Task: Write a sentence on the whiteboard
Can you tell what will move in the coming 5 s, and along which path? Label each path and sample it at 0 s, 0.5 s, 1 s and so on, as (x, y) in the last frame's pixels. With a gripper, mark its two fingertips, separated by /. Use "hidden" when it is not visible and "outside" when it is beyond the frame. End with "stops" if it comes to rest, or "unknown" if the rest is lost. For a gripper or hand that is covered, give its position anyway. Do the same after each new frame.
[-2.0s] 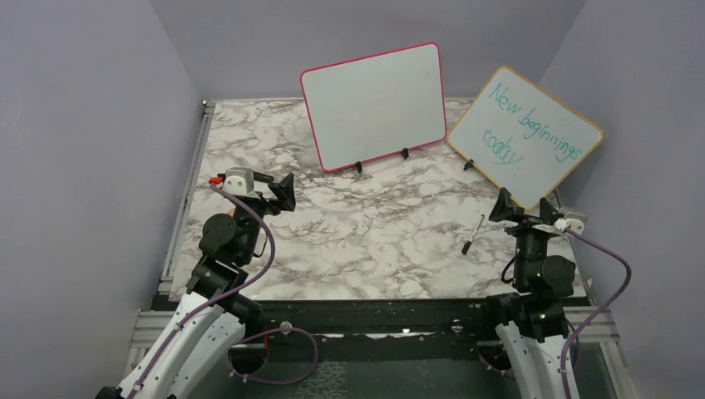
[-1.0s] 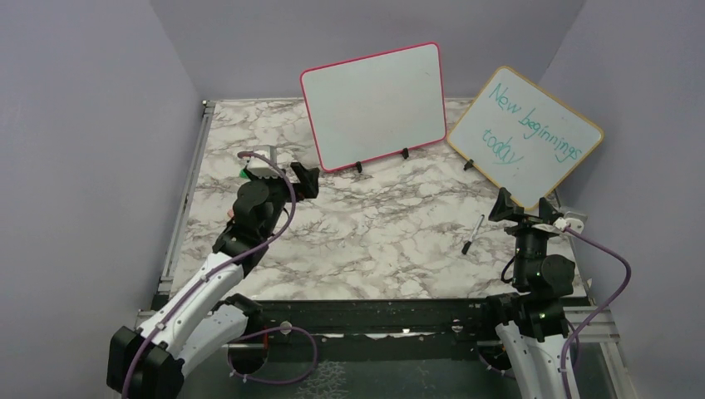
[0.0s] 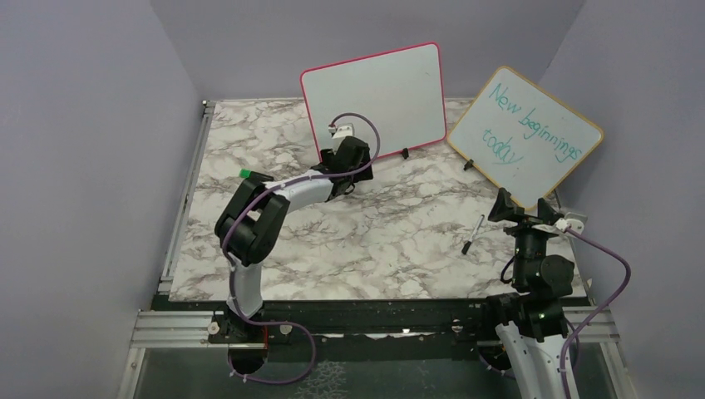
red-framed whiteboard: (374, 106) (374, 106) (371, 110) (361, 126) (356, 148) (362, 161) (365, 167) (368, 170) stops
robot's left gripper: (339, 171)/(364, 167) (347, 170)/(362, 168) (353, 170)/(355, 170) (339, 190)/(342, 189) (342, 219)/(345, 218) (353, 232)/(355, 232) (350, 240)/(353, 239) (353, 238)/(356, 238) (352, 238)/(362, 237) (337, 220)/(370, 222) (312, 188)/(347, 196)
robot's right gripper: (503, 187)/(540, 196) (503, 188)/(539, 196) (502, 188)/(539, 197) (503, 189)/(540, 197) (502, 189)/(539, 197) (500, 189)/(536, 196) (500, 189)/(536, 196) (500, 189)/(536, 196) (496, 189)/(532, 196) (490, 179)/(525, 188) (474, 183)/(506, 198)

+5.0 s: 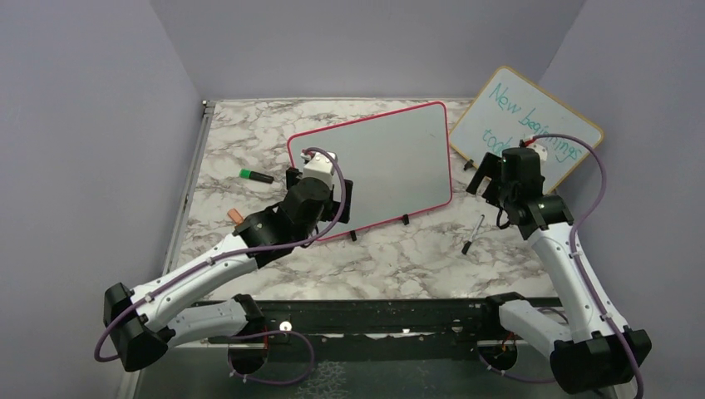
white marker pen: (474, 234) (474, 234) (474, 234) (470, 233) (464, 230) (452, 202) (437, 191) (430, 185) (427, 183) (425, 182) (401, 181)
black marker cap: (466, 248) (466, 248) (466, 248) (463, 248) (456, 245) (442, 219) (426, 210) (421, 204) (418, 203) (416, 203) (402, 202)
robot's left gripper: (313, 188)/(348, 197) (282, 176)/(320, 185) (281, 177)/(317, 187) (295, 178)/(328, 191) (324, 191)/(352, 205) (351, 194)/(375, 205) (387, 203)/(408, 211) (410, 207)/(424, 211) (420, 206)/(427, 207) (424, 206)/(425, 207) (394, 199)/(395, 200)
robot's right gripper: (474, 183)/(506, 197) (466, 211)/(489, 222) (470, 223)/(483, 230) (469, 229)/(472, 230) (466, 229)/(467, 229) (454, 197)/(454, 198) (437, 188)/(437, 189) (431, 183)/(431, 183) (426, 181)/(426, 182) (423, 182)/(424, 183) (418, 173)/(432, 175)

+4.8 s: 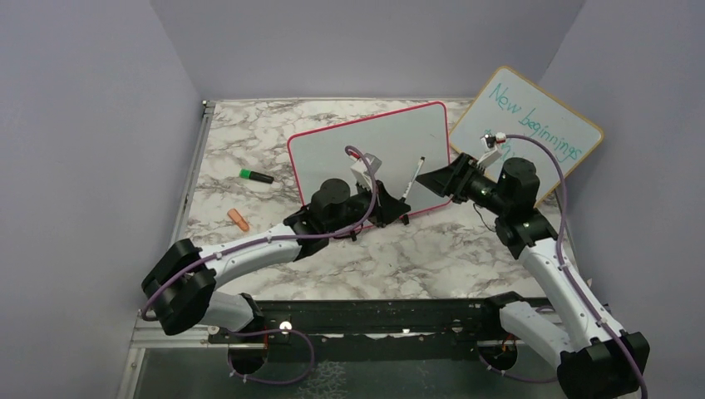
white marker pen: (412, 182) (389, 181) (388, 193) (388, 201) (390, 201) (391, 202) (392, 203) (392, 204) (392, 204) (394, 204) (398, 204)
robot's left gripper: (408, 204)/(409, 205) (375, 200)/(377, 202) (362, 207)/(363, 209) (372, 208)/(372, 210) stops
robot's right gripper: (418, 177)/(429, 181) (415, 172)/(430, 170) (410, 188)/(424, 183) (401, 194)/(410, 190) (391, 198)/(397, 196) (392, 197)/(396, 195) (392, 203)/(395, 201) stops

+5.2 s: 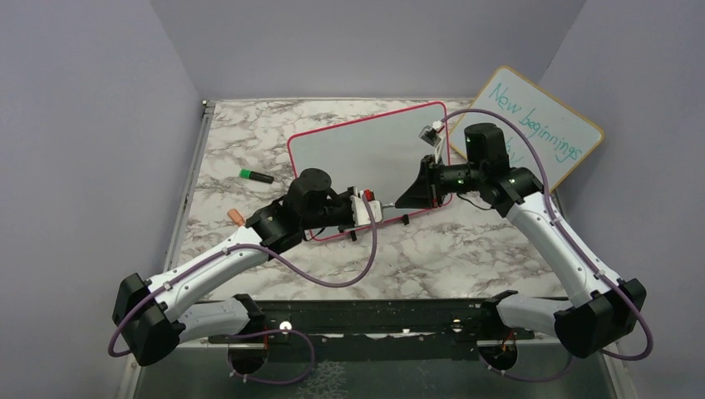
white marker pen: (401, 204) (411, 200) (426, 191) (453, 185) (461, 185) (462, 185) (458, 183) (456, 178) (451, 174) (434, 170) (424, 169)
robot's left gripper: (375, 205)/(375, 207) (357, 215)/(357, 217) (360, 229)/(360, 231) (368, 255)/(369, 257) (374, 263)/(376, 264) (366, 255)/(378, 264) (360, 208)/(390, 227) (329, 158)/(362, 171) (291, 125)/(326, 132) (279, 128)/(297, 130) (292, 133)/(299, 135)
robot's right gripper: (398, 203)/(399, 202) (413, 201)/(414, 199) (428, 193)/(430, 192) (459, 186)/(463, 184) (463, 187)/(467, 185) (463, 186)/(466, 185) (460, 185)/(463, 184) (457, 178)/(460, 177) (450, 174)/(453, 172) (435, 169)/(438, 168) (425, 167)/(427, 165)

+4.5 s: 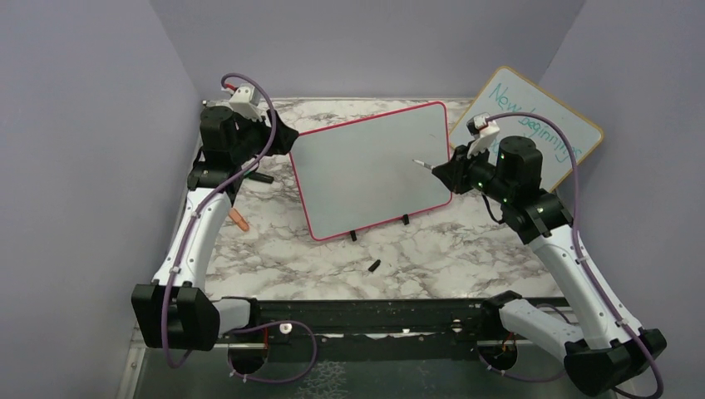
white marker pen: (434, 170) (423, 169) (413, 169) (398, 174) (383, 177) (366, 186) (353, 193) (339, 200) (326, 202) (320, 200) (318, 199)
robot's left gripper: (279, 129)/(297, 131) (293, 134)/(299, 135) (305, 142)/(306, 143) (308, 151)/(308, 151) (308, 157)/(308, 157) stops
robot's right gripper: (435, 169)/(437, 168) (425, 167)/(427, 165) (416, 168)/(419, 167) (399, 175)/(401, 173) (388, 177)/(390, 174) (372, 183)/(375, 180) (363, 189)/(366, 186) (336, 190)/(339, 188) (326, 189)/(329, 186) stops

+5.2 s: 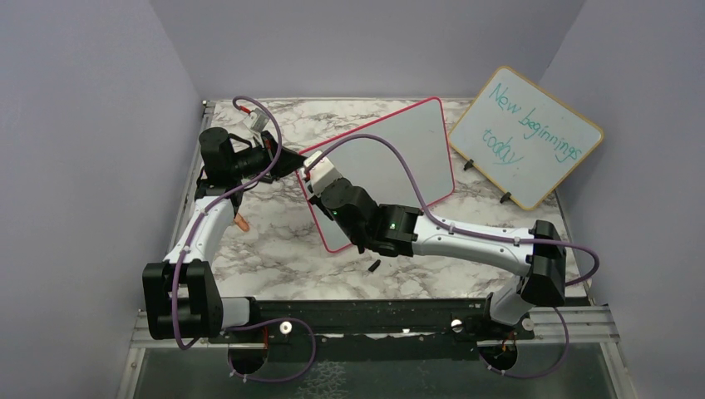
white marker pen: (317, 199) (318, 199) (319, 200) (320, 201) (326, 202) (328, 202) (327, 202) (327, 202) (327, 202) (328, 200) (332, 197)
robot's right gripper: (322, 187)/(325, 184) (323, 187)/(326, 184) (327, 193)/(331, 191) (330, 198)/(333, 196) (332, 196)/(335, 193) (328, 192)/(332, 189) (331, 191)/(334, 189) (330, 193)/(334, 190) (331, 192)/(334, 190) (332, 190)/(336, 188) (337, 187)/(340, 185)

